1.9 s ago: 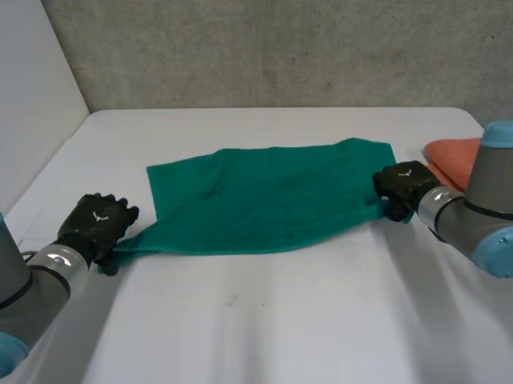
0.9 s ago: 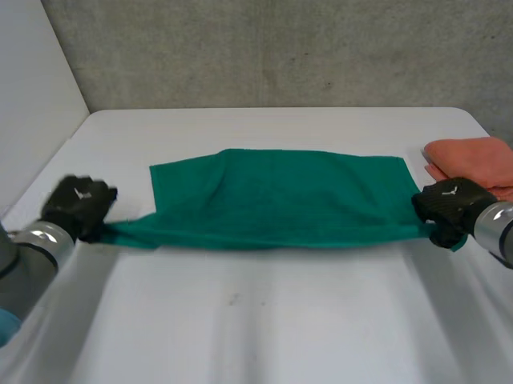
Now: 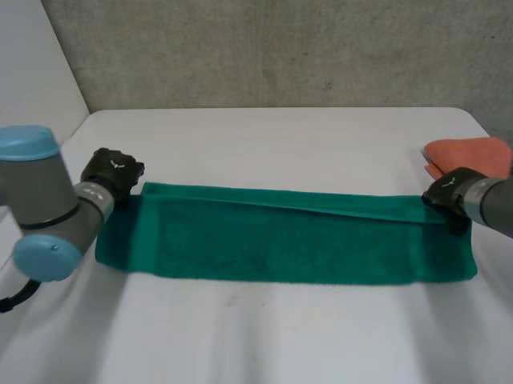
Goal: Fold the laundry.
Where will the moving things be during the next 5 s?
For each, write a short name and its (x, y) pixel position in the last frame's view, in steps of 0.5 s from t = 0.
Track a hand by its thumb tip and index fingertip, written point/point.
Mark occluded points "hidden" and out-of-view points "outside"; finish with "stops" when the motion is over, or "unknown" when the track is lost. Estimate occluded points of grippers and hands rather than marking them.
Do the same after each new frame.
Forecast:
green towel: (287, 236) (292, 229) (293, 227) (328, 232) (329, 236) (320, 240) (311, 243) (277, 242) (277, 246) stops
left black robot hand: (124, 198)/(139, 174) (156, 196)/(172, 146) (163, 214)/(181, 148) (161, 217)/(180, 148) (182, 220)/(203, 149) (209, 224)/(233, 151) (236, 228)/(262, 153) (197, 212)/(220, 133) (256, 258)/(273, 182) (255, 236)/(286, 153) (254, 215)/(300, 124)
right black robot hand: (457, 229)/(433, 208) (453, 184)/(439, 133) (442, 252)/(425, 198) outside outside outside (401, 282)/(380, 248) (261, 274)/(228, 238) (294, 258)/(282, 186) (309, 270)/(292, 197) (324, 283)/(301, 208)

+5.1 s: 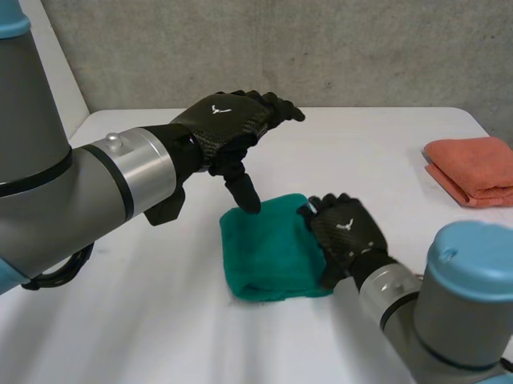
green towel: (276, 248) (273, 244) (269, 237) (271, 236) (273, 236) (273, 236) (272, 234) (288, 220) (379, 172) (440, 109) (473, 141)
left black robot hand: (253, 210)/(302, 118) (254, 214)/(305, 120) (253, 215)/(302, 122) (252, 213)/(299, 120) (252, 214)/(298, 121) (252, 215)/(298, 123) (252, 216)/(297, 124) (251, 215)/(296, 123) (251, 214)/(294, 120) (250, 215)/(293, 122) (251, 219)/(293, 129)
right black robot hand: (327, 286)/(303, 210) (304, 289)/(279, 225) (300, 266)/(276, 216) (302, 260)/(280, 216) (307, 269)/(283, 214) (310, 275)/(285, 215) (309, 273)/(283, 219) (317, 244)/(297, 208) (405, 186)/(389, 151) (466, 108)/(454, 72) (502, 163)/(494, 117)

